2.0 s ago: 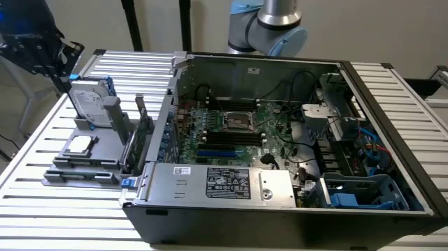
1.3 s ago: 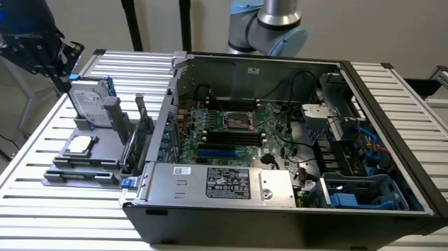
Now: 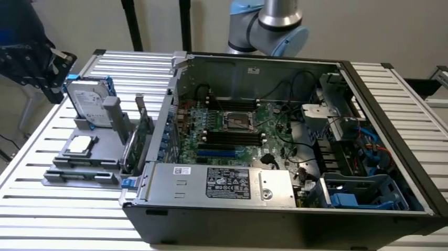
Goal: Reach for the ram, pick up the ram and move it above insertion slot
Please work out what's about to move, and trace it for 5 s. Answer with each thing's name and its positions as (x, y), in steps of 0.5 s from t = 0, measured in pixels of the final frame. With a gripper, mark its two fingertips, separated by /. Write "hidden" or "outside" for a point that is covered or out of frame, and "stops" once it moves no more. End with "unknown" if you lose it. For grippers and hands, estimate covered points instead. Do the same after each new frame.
gripper: (60, 100)/(60, 100) (54, 109)/(54, 109) (54, 115)/(53, 115) (58, 119)/(57, 119) (58, 119)/(57, 119) (60, 119)/(55, 119) (65, 119)/(50, 119) stops

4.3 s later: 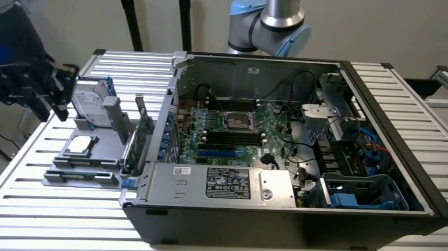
gripper: (66, 119)/(48, 119) (66, 118)/(47, 120) (65, 118)/(47, 121) (65, 118)/(46, 122) (65, 118)/(46, 123) (64, 118)/(46, 124) (64, 119)/(46, 126) (64, 120)/(46, 127) (64, 121)/(47, 129) (64, 122)/(48, 131) (64, 122)/(49, 132)

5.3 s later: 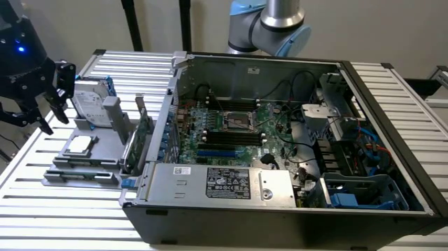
gripper: (64, 123)/(49, 133) (65, 125)/(51, 135) (66, 127)/(53, 138) (67, 129)/(56, 140) (68, 131)/(59, 142) (69, 133)/(62, 144) (70, 133)/(63, 145) (70, 133)/(63, 145) (72, 136)/(65, 147) (73, 139)/(66, 150) (72, 142)/(65, 153)

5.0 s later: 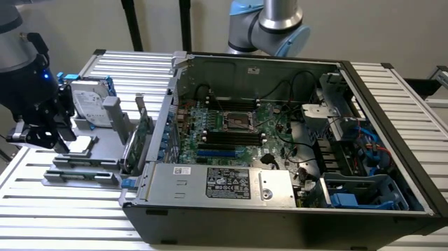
gripper: (72, 142)/(65, 153) (71, 145)/(64, 156) (71, 148)/(64, 159) (73, 150)/(66, 162) (75, 153)/(68, 164) (76, 156)/(70, 167) (78, 159)/(72, 170) (79, 162)/(73, 173) (81, 165)/(75, 176) (82, 168)/(77, 179) (84, 170)/(78, 181)

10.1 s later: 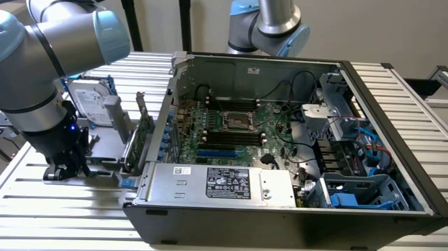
green RAM stick: (81, 175) (81, 174) (81, 173) (80, 172) (79, 170) (78, 168) (76, 165) (72, 159) (73, 152) (78, 144) (82, 140)
gripper: (85, 175)/(84, 177) (85, 174)/(84, 176) (84, 173)/(84, 175) (84, 172)/(83, 174) (84, 171)/(83, 173) (83, 169)/(82, 171) (81, 166)/(80, 168) (77, 160)/(76, 162) (76, 154)/(75, 155) (81, 146)/(80, 148) (88, 139)/(88, 140)

